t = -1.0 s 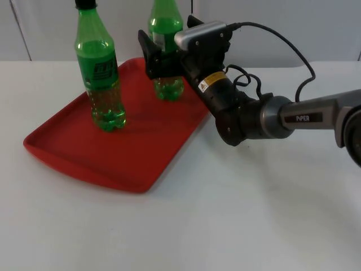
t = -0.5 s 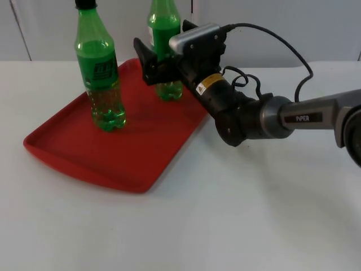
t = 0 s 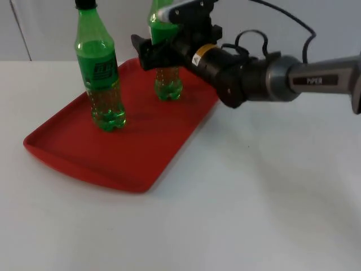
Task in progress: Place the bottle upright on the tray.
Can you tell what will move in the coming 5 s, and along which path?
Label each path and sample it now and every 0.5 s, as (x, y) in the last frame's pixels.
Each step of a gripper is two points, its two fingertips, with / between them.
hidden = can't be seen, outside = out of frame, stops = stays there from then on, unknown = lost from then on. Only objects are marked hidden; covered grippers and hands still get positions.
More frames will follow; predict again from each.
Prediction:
robot's right gripper: (138, 36)/(175, 23) (155, 53)/(192, 42) (162, 61)/(201, 48) (194, 40)/(240, 26) (248, 28)/(301, 12) outside outside outside outside outside outside

